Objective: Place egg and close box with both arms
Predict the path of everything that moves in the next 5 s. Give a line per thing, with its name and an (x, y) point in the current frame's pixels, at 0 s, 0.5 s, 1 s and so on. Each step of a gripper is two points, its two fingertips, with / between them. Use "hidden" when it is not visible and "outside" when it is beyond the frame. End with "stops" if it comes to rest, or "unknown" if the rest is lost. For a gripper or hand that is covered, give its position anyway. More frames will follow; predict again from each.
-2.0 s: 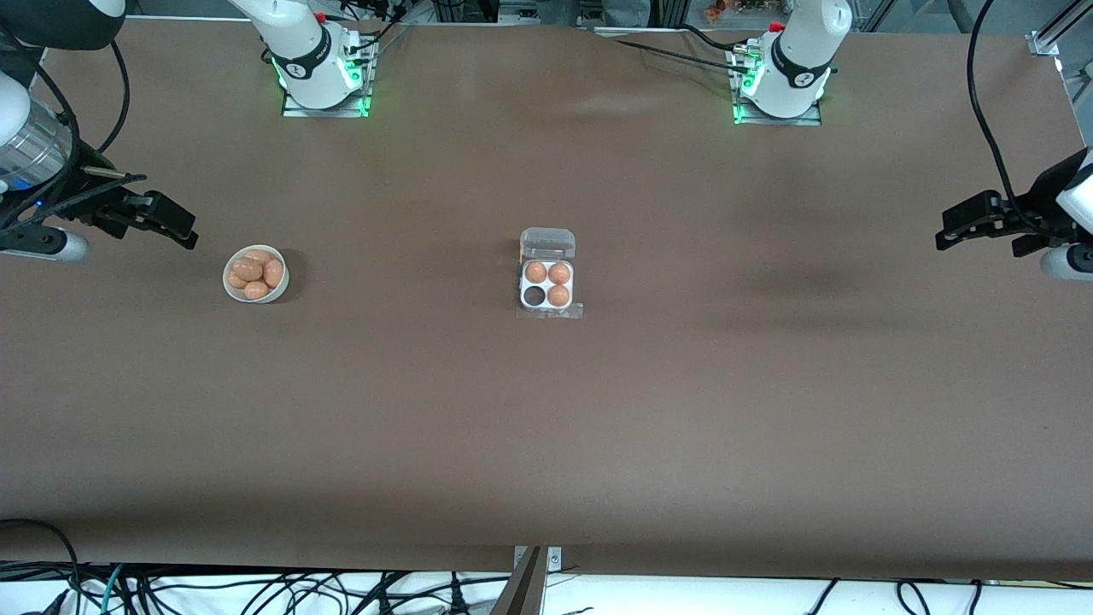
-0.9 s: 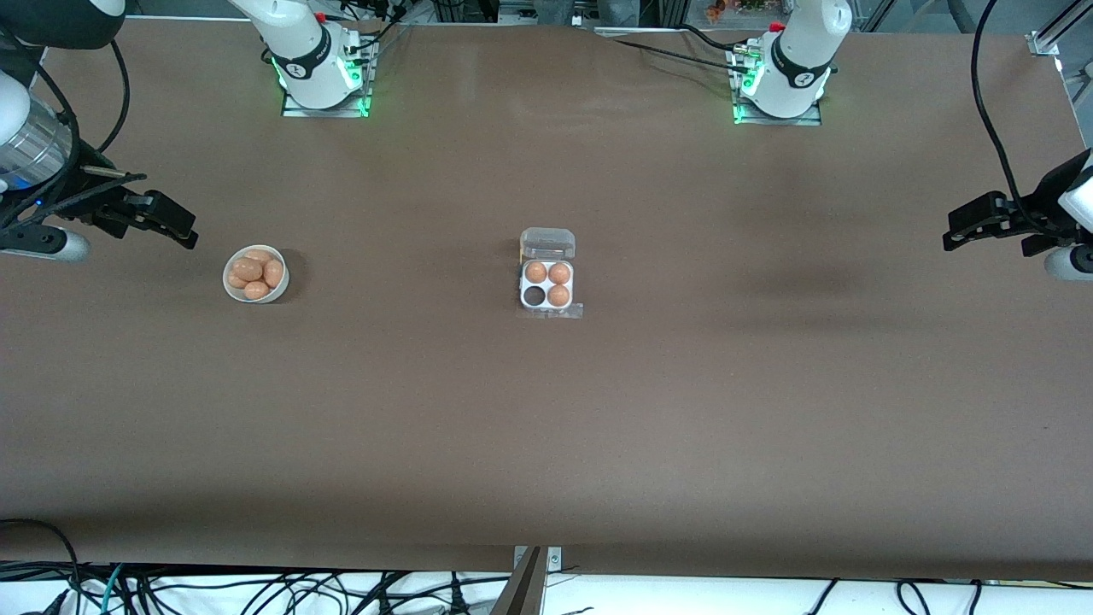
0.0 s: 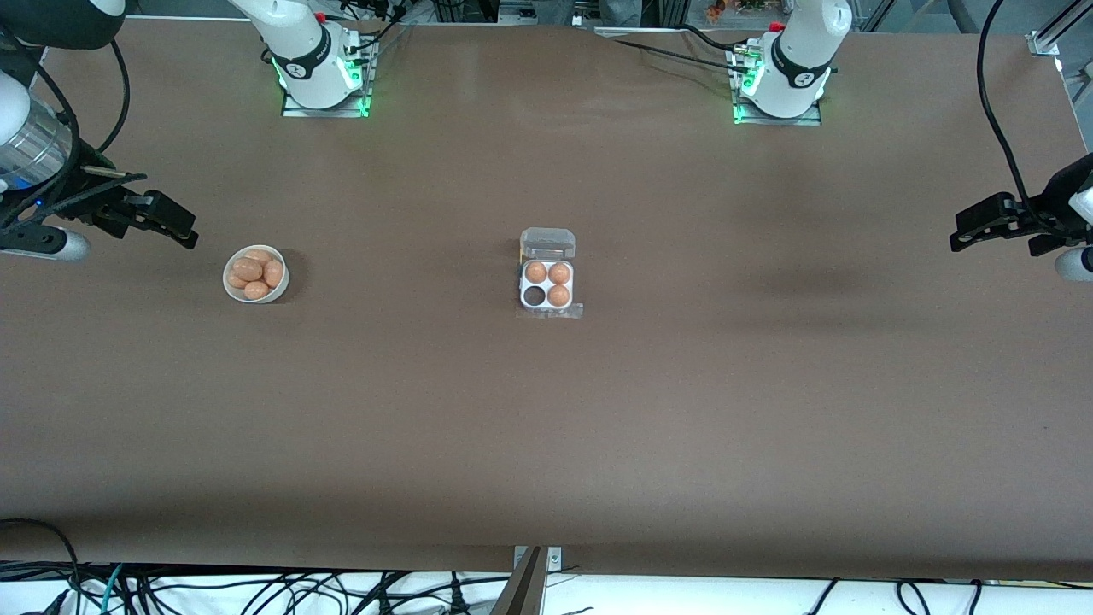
robot's right gripper: (127, 233)/(191, 243) (127, 233)/(191, 243) (141, 239)/(204, 247) (169, 272)/(224, 280) (200, 277)/(247, 286) (221, 265)/(265, 273) (221, 262)/(264, 269) (228, 263)/(266, 269) (235, 266)/(264, 270) stops

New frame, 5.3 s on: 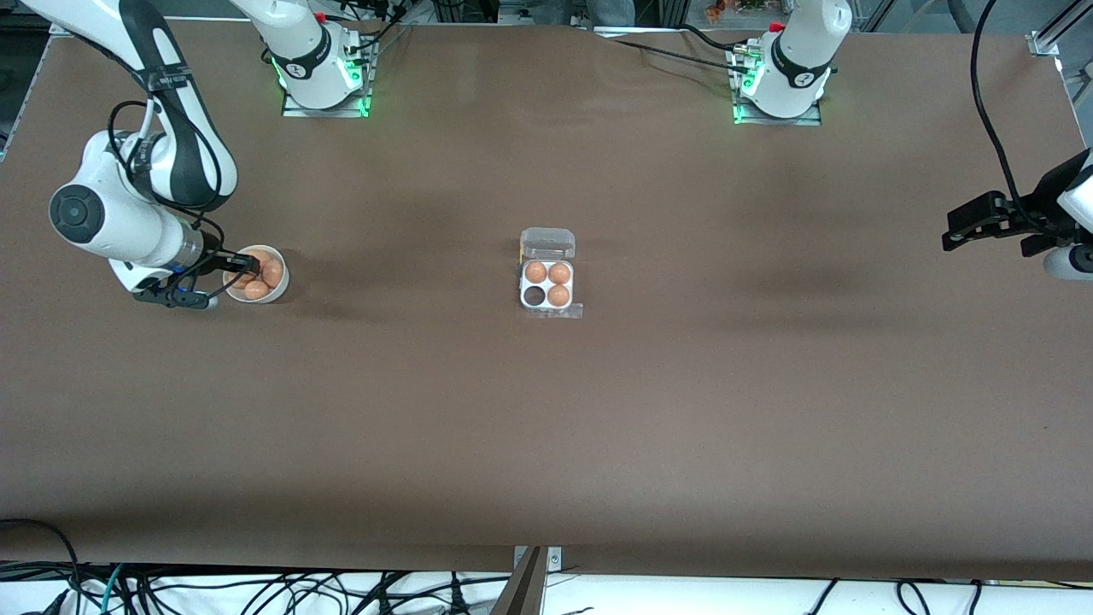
brown egg: (248, 268) (276, 274) (352, 285) (443, 289) (511, 291) hidden hidden hidden (535, 294) hidden hidden
robot's left gripper: (948, 243)/(1021, 247) (947, 243)/(1021, 247) (947, 243)/(1020, 247) (946, 243)/(1020, 248) (940, 242)/(1014, 248) (927, 241)/(1000, 248) (912, 240)/(985, 248) (862, 245)/(932, 254) (822, 244)/(889, 256) (765, 242)/(829, 252) (711, 228)/(745, 232)
robot's right gripper: (232, 266)/(254, 269) (251, 272)/(274, 276) (343, 277)/(368, 283) (427, 279)/(451, 285) (484, 287)/(508, 292) (518, 288)/(541, 292) (522, 288)/(544, 292) (523, 287)/(545, 290) (512, 284)/(554, 291) (511, 295)/(557, 302) (503, 305)/(548, 311)

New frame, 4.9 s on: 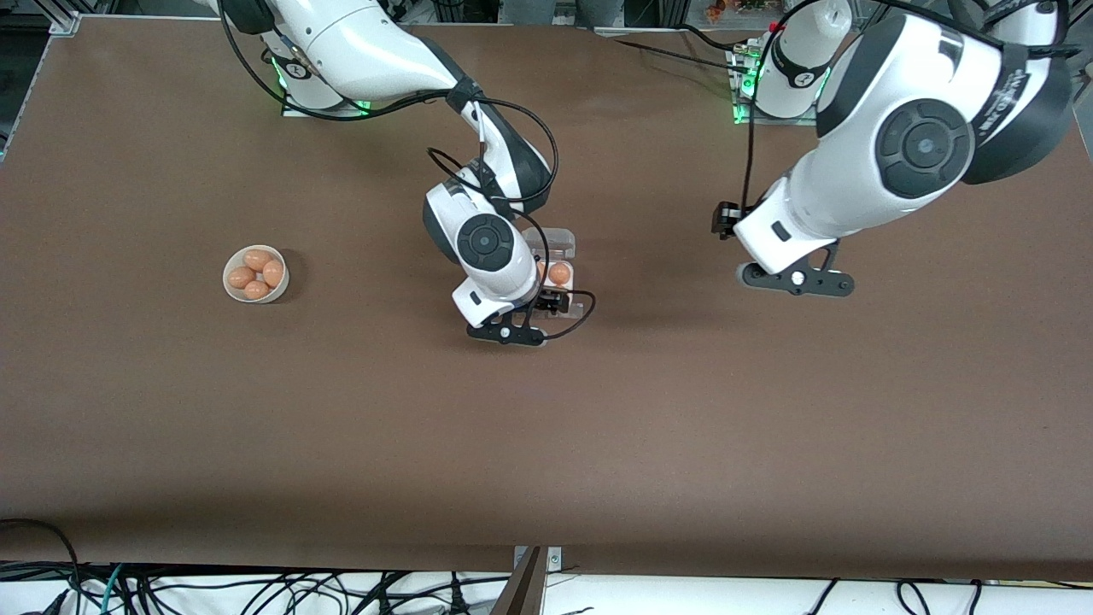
robot's left gripper: (723, 231)/(770, 237) (677, 220)/(681, 220) (626, 201)/(628, 201) (583, 177)/(586, 177) (552, 174)/(555, 173) (538, 188)/(540, 188) (541, 210)/(543, 210) (551, 258)/(554, 257) (643, 301)/(675, 296) (783, 335)/(849, 325) (882, 339)/(952, 329)
robot's right gripper: (505, 302)/(551, 308) (475, 325)/(520, 333) (397, 354)/(444, 368) (313, 353)/(366, 363) (190, 334)/(251, 339) (122, 238)/(188, 246) (113, 232)/(179, 236) (125, 237)/(190, 239) stops

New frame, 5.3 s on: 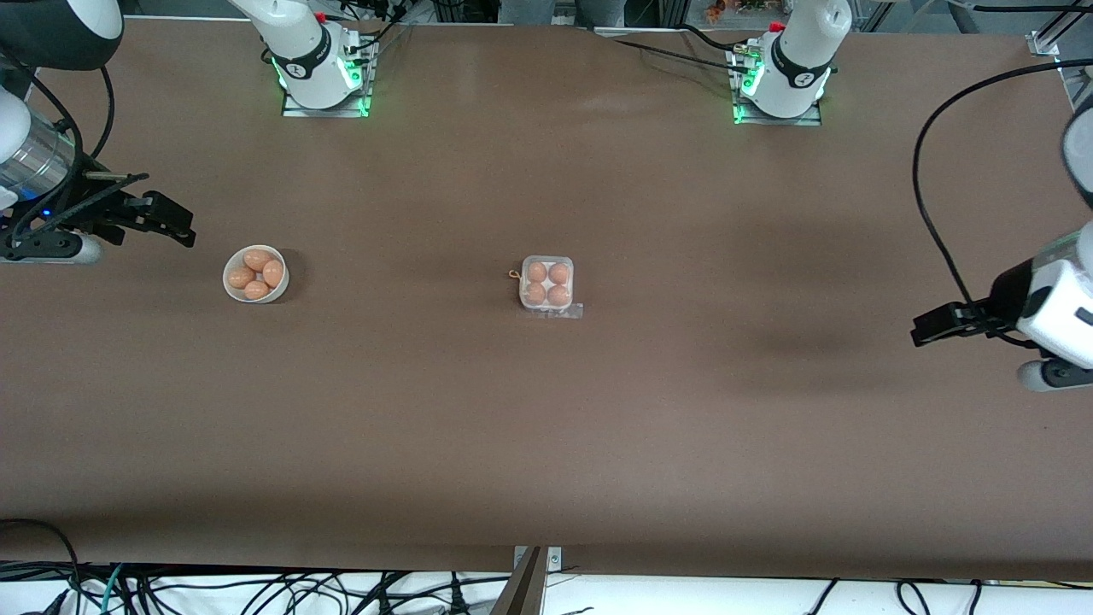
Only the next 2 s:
robot's left gripper: (917, 339)/(983, 330) (917, 318)/(986, 313) (913, 290)/(981, 284) (918, 267)/(985, 262) (915, 260)/(982, 256)

